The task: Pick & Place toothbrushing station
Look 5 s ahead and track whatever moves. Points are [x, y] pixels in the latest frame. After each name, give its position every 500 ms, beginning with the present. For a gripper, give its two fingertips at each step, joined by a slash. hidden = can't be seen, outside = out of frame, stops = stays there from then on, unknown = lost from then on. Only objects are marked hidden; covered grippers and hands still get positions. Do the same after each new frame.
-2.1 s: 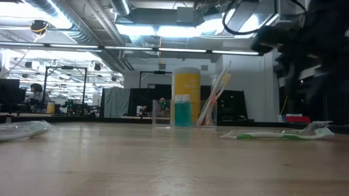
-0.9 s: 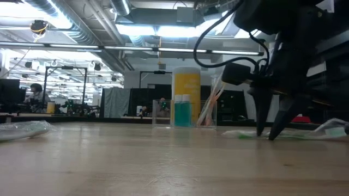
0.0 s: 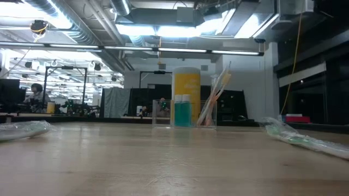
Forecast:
wrapped green and white toothbrush: [311, 142] [312, 142] [306, 136] [254, 80] [185, 7] [175, 2] hidden hidden hidden [146, 44] [162, 81]
robot's left gripper: outside outside outside outside outside outside outside outside outside [153, 31]/[153, 31] [164, 60]/[164, 60]
robot's right gripper: outside [282, 111]/[315, 119] [295, 143]/[316, 147] [229, 81]/[229, 81] [175, 6]/[175, 6] outside outside outside outside outside outside

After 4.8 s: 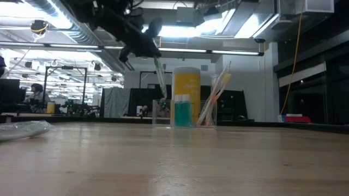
wrapped green and white toothbrush: [160, 76] [163, 89] [163, 98] [162, 101] [168, 101] [171, 101] stops
robot's left gripper: [159, 54]/[159, 54] [166, 71]/[166, 71] [164, 79]/[164, 79] [166, 81]/[169, 79] [163, 82]/[173, 76] [150, 77]/[162, 72] [66, 89]/[85, 82] outside/[33, 85] outside/[31, 108] outside/[30, 116] [5, 124]/[36, 116]

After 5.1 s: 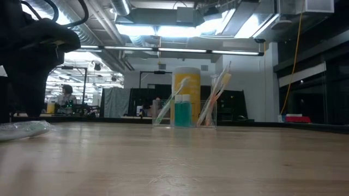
wrapped green and white toothbrush: [22, 131] [22, 131] [30, 130] [88, 103] [129, 83] [158, 67] [168, 67] [162, 80] [160, 91] [162, 95] [164, 99]
robot's left gripper: [5, 124]/[35, 116] outside/[29, 131] [26, 134]/[28, 133] [111, 92]/[111, 92] [165, 60]/[165, 60] [170, 46]/[170, 46] [174, 56]/[174, 56] [160, 70]/[160, 70] [162, 82]/[162, 81] [164, 82]/[164, 82] [162, 83]/[166, 79]

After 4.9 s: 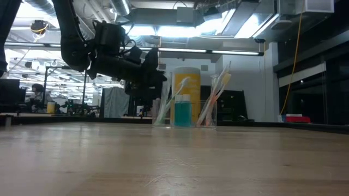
wrapped green and white toothbrush: hidden hidden hidden hidden hidden hidden hidden [191, 58] [168, 41] stops
robot's left gripper: [162, 82]/[165, 79] [157, 64]/[165, 57] [136, 50]/[144, 44] [127, 47]/[134, 39] [133, 29]/[139, 19] [132, 28]/[139, 18] [117, 31]/[125, 25] [121, 46]/[125, 35] [146, 23]/[149, 3] [159, 17]/outside [160, 15]/[161, 6]
robot's right gripper: outside outside outside outside outside outside [292, 98]/[292, 99] [175, 32]/[176, 32] [163, 19]/[163, 19] stops

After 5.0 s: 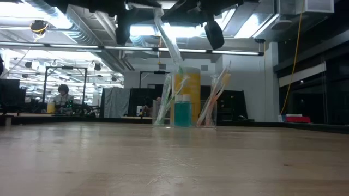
wrapped green and white toothbrush: [170, 41] [163, 14] [160, 25] [159, 45] [162, 60] [160, 68] [158, 83] [159, 93] [160, 95] stops
robot's left gripper: [160, 15]/[161, 6] [161, 12]/[161, 11] [160, 10]/[160, 10] [158, 22]/[158, 22] [155, 29]/[155, 29] [152, 38]/[152, 38] [157, 51]/[157, 51] [160, 64]/[160, 63] [155, 57]/[162, 49] [126, 21]/[128, 9] [105, 25]/[105, 12]
robot's right gripper: [164, 20]/[164, 20] [160, 9]/[161, 11] outside/[166, 21] outside/[171, 20] outside/[179, 21] outside/[191, 20] outside/[201, 15] outside/[202, 15] outside/[203, 13] outside outside

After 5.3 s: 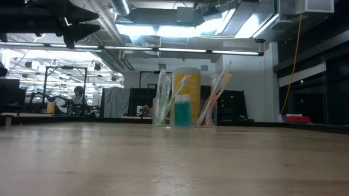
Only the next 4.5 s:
robot's left gripper: [101, 29]/[100, 18] [100, 44]/[98, 35] [98, 59]/[99, 51] stops
robot's right gripper: outside outside outside outside/[263, 3] outside/[248, 15] [274, 15]/[262, 28] [302, 40]/[283, 49] [332, 17]/[303, 24] outside/[313, 17] [333, 13]/[302, 23]

